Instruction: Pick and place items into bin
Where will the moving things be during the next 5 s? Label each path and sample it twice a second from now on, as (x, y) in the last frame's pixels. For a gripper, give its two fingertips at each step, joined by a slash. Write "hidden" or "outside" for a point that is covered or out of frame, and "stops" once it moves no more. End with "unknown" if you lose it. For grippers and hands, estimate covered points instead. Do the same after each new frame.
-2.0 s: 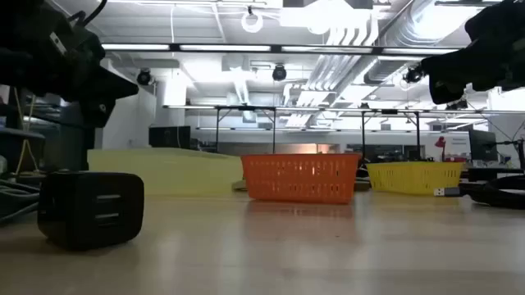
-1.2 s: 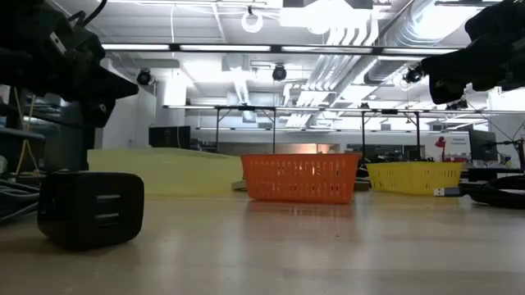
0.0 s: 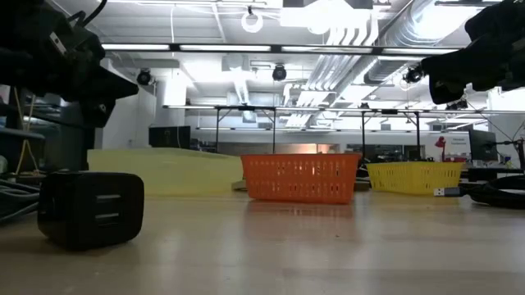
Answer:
robot's left gripper: (138, 92)/(138, 92) (138, 92)/(138, 92) (139, 92)/(138, 92) (138, 92)/(138, 92) (138, 92)/(138, 92) (146, 77)/(146, 77) (171, 33)/(171, 33) (186, 35)/(186, 35) (168, 72)/(168, 72) (194, 56)/(194, 56) (202, 52)/(202, 52)
robot's right gripper: (423, 64)/(422, 65) (423, 64)/(422, 65) (423, 64)/(422, 65) (423, 64)/(422, 65) (423, 64)/(422, 64) (417, 37)/(417, 38) (415, 18)/(414, 18) (431, 36)/(431, 38) (504, 73)/(505, 78) outside outside

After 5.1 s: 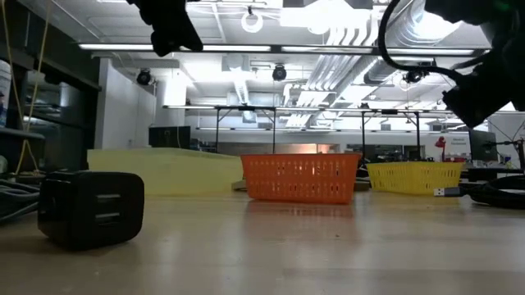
small black adapter: hidden hidden hidden hidden (322, 124) (306, 148) (279, 188) stops
robot's left gripper: (202, 53)/(202, 53) (202, 53)/(202, 53) (202, 53)/(202, 53) (202, 53)/(202, 53) (196, 56)/(196, 56) (194, 57)/(194, 57) (189, 49)/(189, 49) (191, 71)/(191, 71) (139, 33)/(139, 33) (123, 0)/outside (153, 113)/(73, 89)
robot's right gripper: outside outside outside (481, 114)/(488, 126) (332, 129)/(343, 135) (316, 128)/(334, 140) (355, 75)/(369, 90) (437, 38)/(453, 60) (460, 19)/(463, 51) (485, 15)/(473, 60) outside/(447, 34)

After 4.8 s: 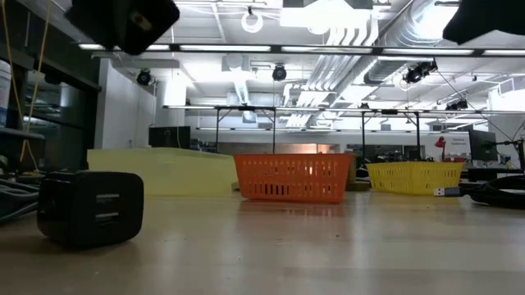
black dual-port USB charger: (90, 210) (90, 210) (90, 210) (90, 210) (99, 209) (147, 202) (160, 201) stops
robot's left gripper: (144, 79)/(82, 45) (155, 142)/(65, 134) (168, 160)/(62, 160) (167, 221)/(60, 253) (139, 236)/(100, 249) (216, 169)/(201, 172) (259, 102)/(256, 98) (212, 134)/(208, 119) (221, 138)/(225, 127) (210, 183)/(209, 185) (195, 212)/(189, 223)
robot's right gripper: outside/(450, 40) outside/(449, 34) outside/(443, 34) outside/(436, 31) outside/(432, 29) outside/(481, 12) outside/(482, 9) outside/(451, 16) outside/(434, 20) outside/(424, 21) outside/(422, 20)

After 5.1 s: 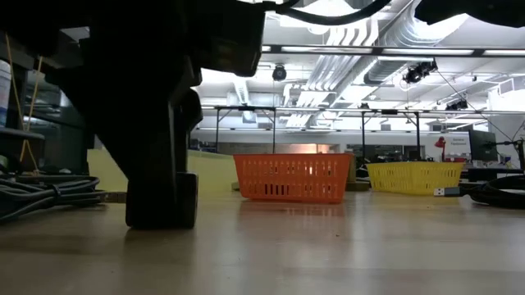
black dual-port USB charger: (160, 201) (161, 197) (242, 130) (274, 127) (282, 159) (285, 178) (285, 185) stops
small black adapter: (279, 188) (279, 188) (279, 188) (279, 188) (279, 188) (293, 189) (316, 189) (325, 189) stops
robot's left gripper: (194, 212)/(189, 223) (194, 212)/(191, 216) (263, 138)/(266, 138) (278, 132)/(280, 135) (279, 137)/(280, 138) (272, 136)/(274, 140) (262, 130)/(264, 130) (245, 72)/(245, 71) (196, 48)/(196, 48) (201, 52)/(201, 52) (255, 69)/(255, 69)
robot's right gripper: outside/(422, 20) outside/(423, 22) outside/(424, 25) outside/(427, 25) outside/(413, 35) (408, 5)/(406, 47) (490, 77)/(483, 93) (512, 63)/(505, 66) (499, 28)/(496, 37) outside outside

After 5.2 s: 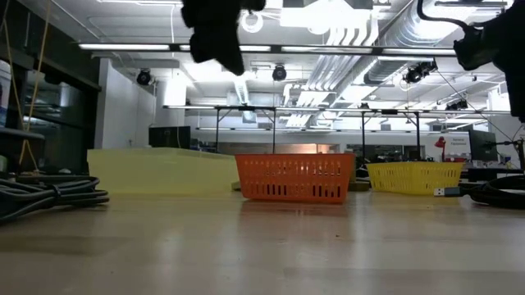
coiled black USB cable: (502, 192) (502, 192) (502, 192) (502, 192) (502, 192) (501, 192) (499, 193) (498, 193) (495, 191) (455, 139) (425, 120)
robot's left gripper: (242, 80)/(242, 80) (231, 54)/(231, 54) (235, 48)/(236, 47) (234, 50)/(234, 49) (229, 56)/(229, 55) stops
robot's right gripper: (520, 115)/outside (508, 116)/(510, 123) (515, 136)/(519, 140) (517, 152)/(520, 155) (519, 169)/(522, 169) (519, 182)/(522, 179) (519, 187)/(521, 183) (512, 188)/(514, 185) (510, 187)/(511, 186) (461, 138)/(461, 138) (425, 104)/(425, 104)

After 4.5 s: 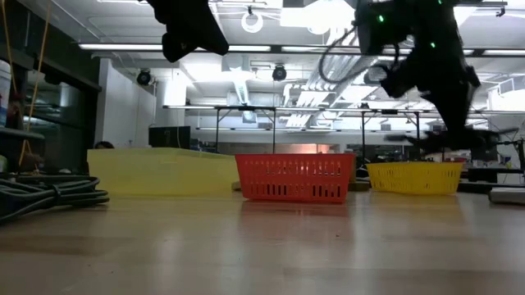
coiled black USB cable: (455, 139) (425, 120) (411, 113) (407, 114) (405, 115) (399, 114) (374, 107) (336, 79) (298, 52) (282, 40) (278, 32)
robot's left gripper: (228, 57)/(228, 56) (228, 57)/(228, 56) (228, 57)/(228, 56) (228, 57)/(228, 56) (228, 57)/(228, 56) (228, 57)/(229, 55) (228, 58)/(228, 57) (235, 53)/(235, 51) (255, 28)/(256, 27) (253, 27)/(266, 4) (256, 30)/outside
robot's right gripper: (461, 138)/(461, 138) (425, 104)/(425, 104) (422, 111)/(422, 111) (418, 112)/(418, 112) (417, 112)/(417, 112) (415, 112)/(415, 112) (385, 111)/(385, 111) (331, 86)/(331, 86) (302, 62)/(302, 62) (294, 51)/(294, 51) (289, 43)/(289, 43)

